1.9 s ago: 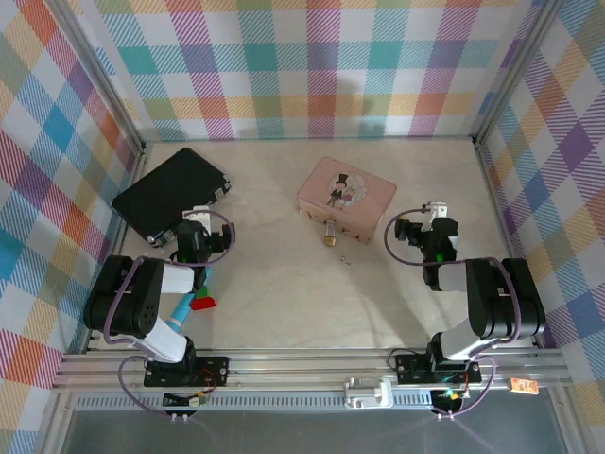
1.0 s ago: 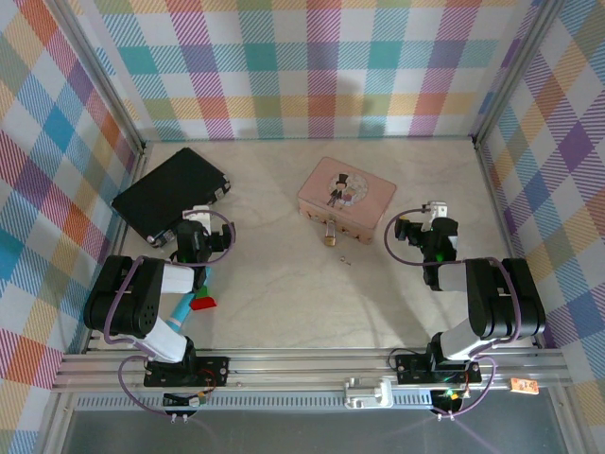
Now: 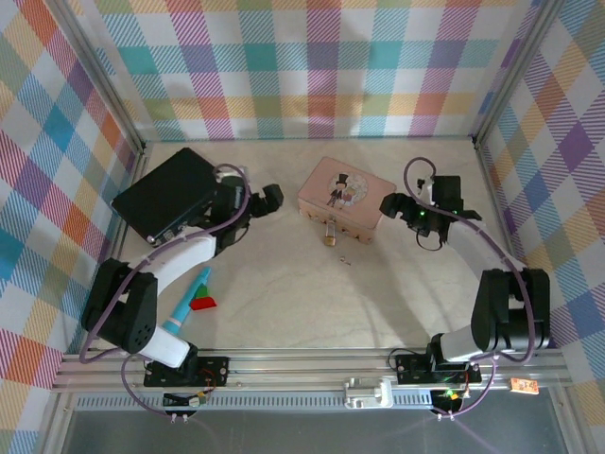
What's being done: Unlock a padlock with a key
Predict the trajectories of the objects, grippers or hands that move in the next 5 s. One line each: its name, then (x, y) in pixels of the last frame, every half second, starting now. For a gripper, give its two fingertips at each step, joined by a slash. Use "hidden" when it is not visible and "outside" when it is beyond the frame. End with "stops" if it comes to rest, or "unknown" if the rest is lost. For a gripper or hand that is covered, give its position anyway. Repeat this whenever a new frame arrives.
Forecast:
pink tin box: (346, 199) (340, 199) (322, 197) (310, 197) stops
brass padlock: (330, 235) (329, 235) (323, 233) (318, 232) stops
small metal key: (345, 260) (345, 260) (345, 260) (345, 260) (345, 260) hidden hidden hidden hidden (324, 207) (322, 208)
robot's left gripper: (245, 196)/(274, 189) (247, 213)/(277, 205) (248, 232)/(277, 224) (266, 229)/(294, 222) (257, 224)/(284, 211) (244, 225)/(271, 210) (238, 227)/(265, 212) (239, 228)/(267, 213) (273, 212)/(293, 193) (311, 215)/(317, 186) (328, 213)/(328, 188)
robot's right gripper: (385, 208)/(408, 219) (372, 198)/(394, 206) (345, 189)/(363, 189) (338, 170)/(358, 169) (336, 243)/(355, 237) (338, 257)/(352, 253) (338, 259)/(348, 257) (345, 257)/(345, 257) (349, 215)/(350, 215) (332, 201)/(333, 200) (326, 201)/(327, 201)

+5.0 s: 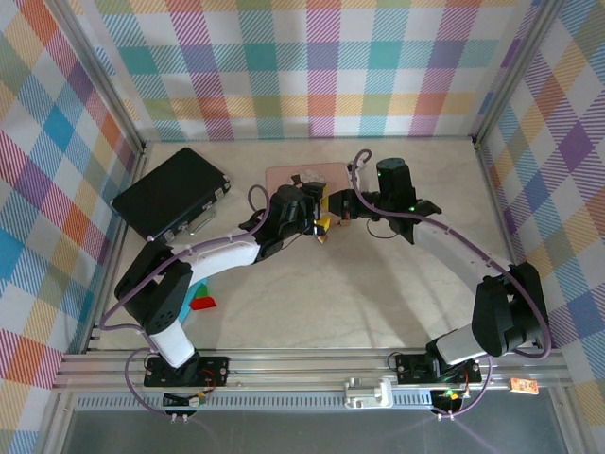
small metal key: (322, 208) hidden hidden hidden (330, 193) (321, 192) (318, 193) hidden hidden (321, 201) (322, 201)
robot's left gripper: (328, 213)/(328, 188) (327, 208)/(326, 192) (321, 201)/(320, 192) (318, 195)/(318, 195) (309, 168)/(309, 168) (325, 169)/(325, 169) (327, 173)/(327, 173) (329, 177)/(329, 177) (327, 174)/(329, 174) (304, 170)/(316, 170) (319, 185)/(326, 188)

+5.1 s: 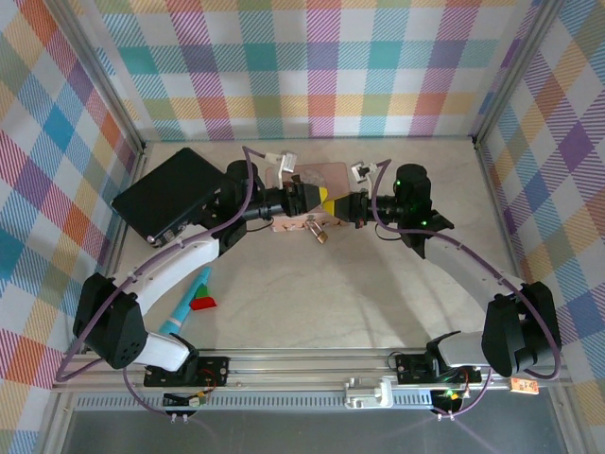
small metal key: (322, 201) (322, 201) (321, 201) (320, 198) (319, 197) (319, 197) (317, 196) (323, 201) (350, 215) (365, 221) (368, 224)
robot's left gripper: (320, 188)/(326, 190) (324, 192)/(324, 192) (316, 192)/(316, 192) (320, 185)/(320, 185) (320, 185)/(320, 185) (319, 185)/(319, 185) (317, 185)/(318, 185) (287, 186)/(301, 183) (298, 233)/(319, 229) (309, 237)/(327, 233) (314, 231)/(322, 229)
robot's right gripper: (325, 204)/(325, 204) (325, 205)/(325, 205) (338, 200)/(342, 197) (329, 198)/(332, 196) (323, 200)/(324, 199) (322, 197)/(323, 197) (321, 196)/(321, 196) (329, 202)/(329, 202) (360, 224)/(360, 224) (373, 226)/(374, 226) (377, 227)/(378, 227)

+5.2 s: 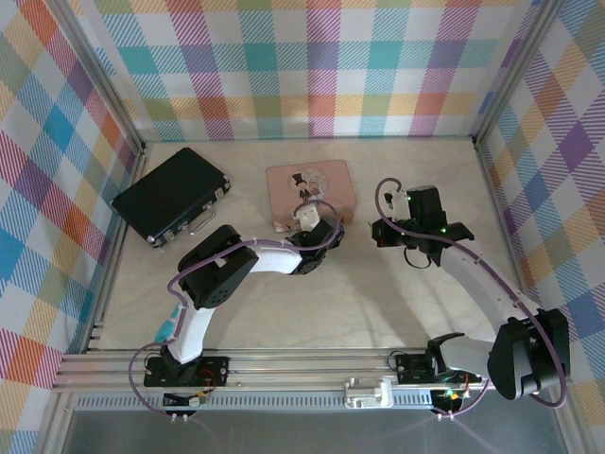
pink tin box: (311, 196) (309, 196) (315, 190) (324, 186) (327, 184) (327, 184) (327, 184) (326, 182) (324, 180) (321, 179) (317, 178)
brass padlock: hidden hidden hidden (336, 212) (337, 209) (337, 208) (337, 207) (335, 206) (334, 205) stops
small metal key: (370, 225) (353, 233) (346, 236) (343, 237) (342, 230) (341, 226) (340, 221) (339, 218) (339, 215) stops
robot's left gripper: (321, 228)/(325, 227) (325, 227)/(328, 226) (331, 219)/(333, 218) (337, 208)/(339, 206) (339, 206)/(341, 204) (340, 207)/(342, 206) (340, 205)/(342, 204) (338, 202)/(339, 201) stops
robot's right gripper: (376, 229)/(376, 229) (359, 237)/(359, 237) (353, 241)/(353, 241) (347, 242)/(347, 242) (346, 233)/(346, 233) (346, 228)/(346, 228) (345, 225)/(345, 225) (344, 220)/(344, 220) (343, 219)/(343, 219) stops

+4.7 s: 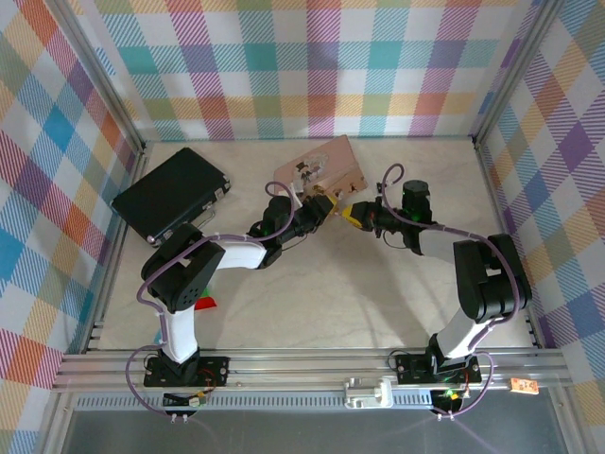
pink tin box: (320, 178) (315, 177) (312, 180) (315, 189) (318, 188) (326, 194) stops
brass padlock: (331, 202) (329, 201) (327, 202) (328, 206) (331, 203) (337, 203) (337, 205) (331, 221) (326, 235) (325, 235) hidden
small metal key: (338, 212) (337, 211) (335, 211) (333, 213) (337, 211) (341, 213) (343, 214) (337, 234) (332, 245) (331, 247) hidden
robot's left gripper: (336, 201)/(337, 200) (332, 204)/(334, 203) (330, 203)/(332, 201) (331, 206)/(333, 204) (335, 203)/(336, 201) (342, 198)/(343, 197) (342, 201)/(343, 200) (335, 223)/(337, 222) (324, 233)/(335, 225) (282, 220)/(297, 208) (266, 216)/(280, 202)
robot's right gripper: (344, 212)/(345, 212) (343, 215)/(343, 215) (342, 213)/(342, 213) (339, 217)/(339, 217) (340, 214)/(340, 214) (343, 214)/(343, 215) (346, 216)/(346, 218) (353, 215)/(360, 226) (360, 220)/(373, 225) (328, 231)/(344, 227) (320, 244)/(334, 235)

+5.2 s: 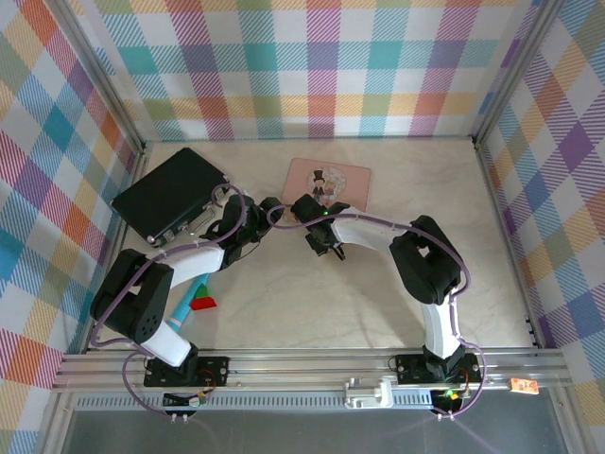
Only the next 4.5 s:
robot's left gripper: (265, 217)/(279, 204) (267, 216)/(280, 204) (277, 215)/(287, 205) (302, 226)/(310, 220) (316, 223)/(320, 220) (319, 221)/(319, 221) (318, 221)/(318, 221) (316, 218)/(316, 218) (314, 221)/(316, 218) (311, 226)/(312, 225)
robot's right gripper: (325, 243)/(337, 235) (325, 241)/(334, 235) (328, 237)/(330, 236) (324, 241)/(325, 240) (320, 242)/(320, 242) (318, 240)/(326, 238) (349, 203)/(374, 209) (348, 198)/(368, 207) stops

